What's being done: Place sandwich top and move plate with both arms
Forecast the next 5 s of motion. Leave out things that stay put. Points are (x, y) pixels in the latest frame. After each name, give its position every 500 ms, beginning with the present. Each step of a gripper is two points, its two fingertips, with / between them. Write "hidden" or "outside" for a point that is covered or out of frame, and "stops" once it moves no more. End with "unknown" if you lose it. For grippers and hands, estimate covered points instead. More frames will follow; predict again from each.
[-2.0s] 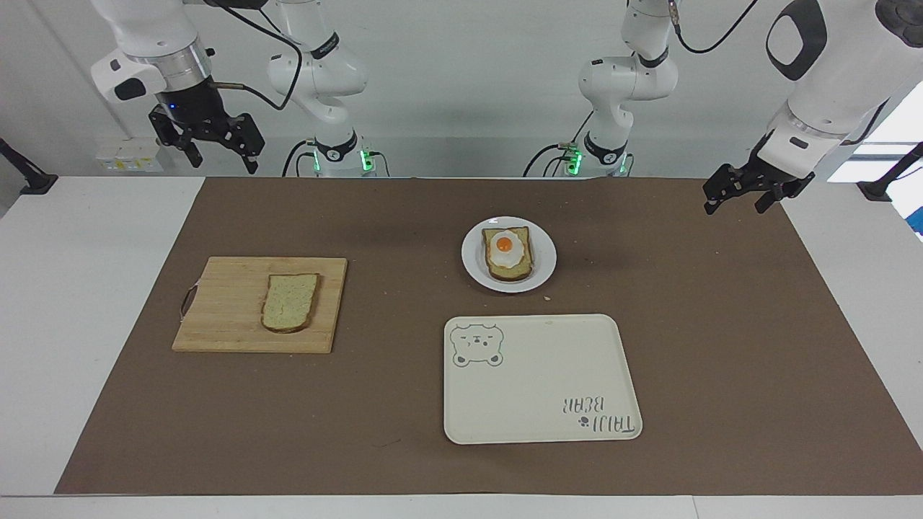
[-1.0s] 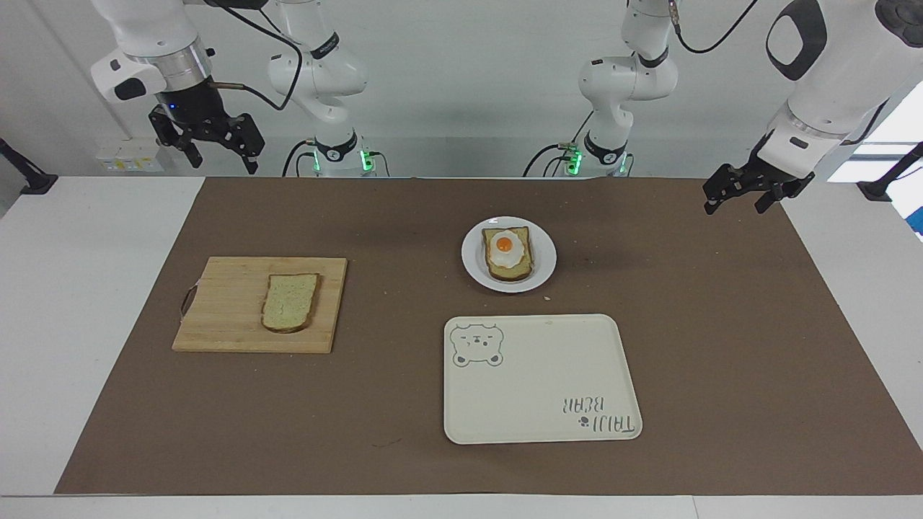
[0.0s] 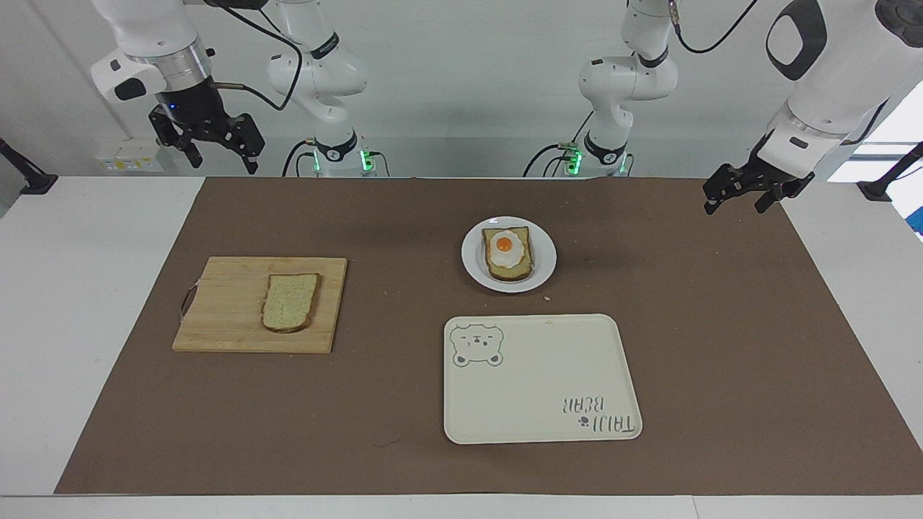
robot's right gripper: (200, 164)/(251, 170) (200, 164)/(251, 170) (196, 181)/(248, 185) (213, 227)/(261, 230) (226, 279)/(269, 279) (244, 290)/(282, 290) (248, 293)/(285, 291) (257, 297)/(289, 296) (273, 298)/(280, 298) stops

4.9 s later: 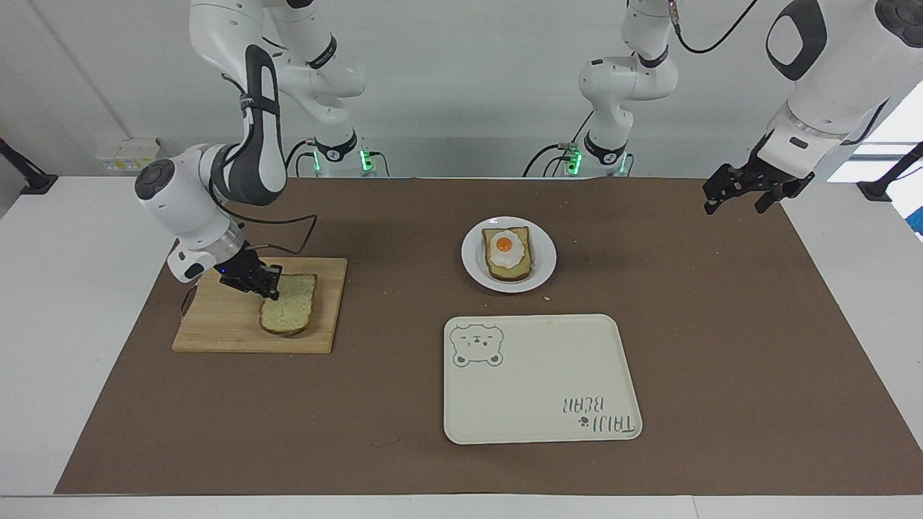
plain bread slice: (288, 304) (316, 289) (403, 280) (473, 267) (505, 258) stops
robot's right gripper: (271, 297)/(275, 297) (295, 284)/(300, 283) (387, 272)/(392, 272) (457, 260)/(462, 260) (489, 254)/(493, 253) (493, 249)/(497, 248) (481, 251)/(507, 249) (424, 274)/(463, 274) (360, 270)/(402, 270) (292, 253)/(337, 254) (256, 229)/(303, 230)

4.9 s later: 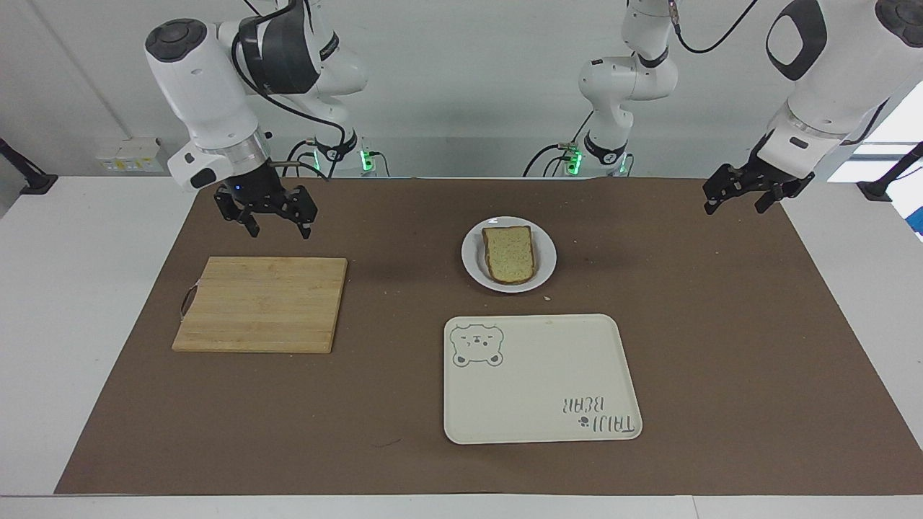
robot's right gripper: (258, 234)/(306, 235) (230, 195)/(281, 198) (224, 186)/(275, 190) (206, 169)/(260, 172) stops

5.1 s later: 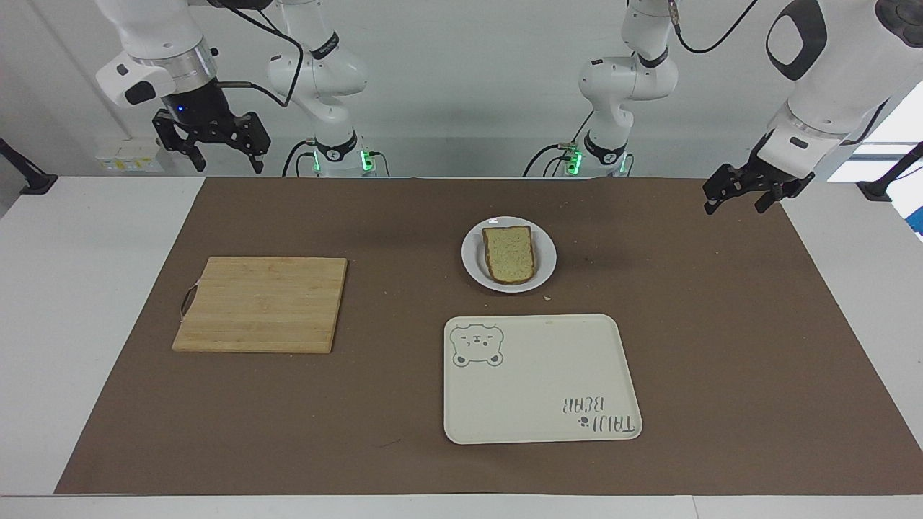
robot's left gripper: (710, 210)/(757, 209) (710, 210)/(757, 209) (724, 203)/(772, 198) (826, 146)/(864, 130) (709, 170)/(757, 171) (699, 170)/(748, 173) (701, 174)/(749, 176) (701, 174)/(749, 176) (698, 175)/(746, 177) (688, 180)/(731, 184) (657, 204)/(693, 212)

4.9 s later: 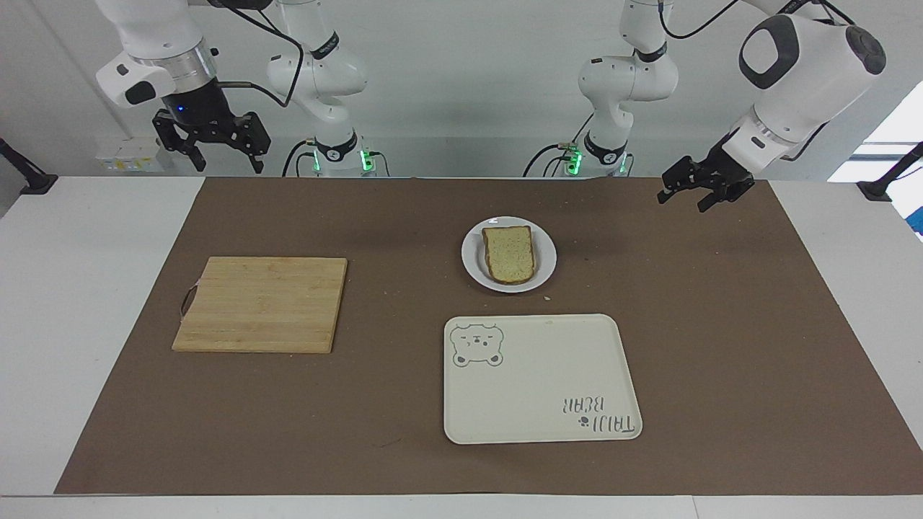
plain bread slice: (509, 254) (509, 254) (509, 254) (509, 254) (509, 254) (509, 254) (510, 256) (520, 273) (540, 318) (535, 361) (542, 372)
round white plate: (509, 255) (509, 255) (509, 255) (509, 255) (509, 255) (509, 255) (512, 256) (523, 273) (543, 318) (537, 361) (542, 372)
robot's left gripper: (662, 200)/(699, 208) (629, 219)/(660, 231) (585, 234)/(611, 247) (546, 241)/(570, 252) (541, 245)/(560, 253) (536, 249)/(539, 250) (543, 249)/(545, 250) (556, 262)/(558, 263) (581, 306)/(582, 307) (575, 353)/(577, 354) (582, 358)/(593, 363)

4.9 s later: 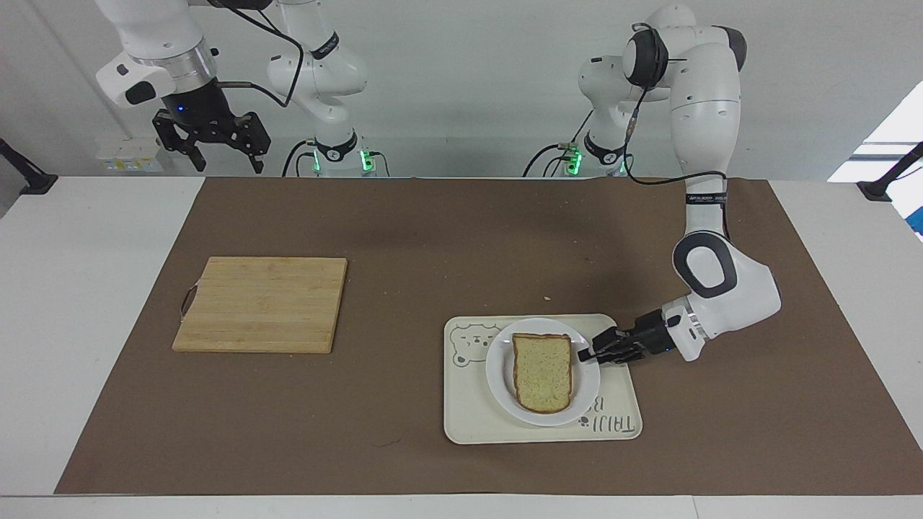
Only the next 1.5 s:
robot's left gripper: (581, 357)/(589, 362) (615, 354)/(641, 363) (671, 308)/(711, 313) (702, 246)/(749, 248)

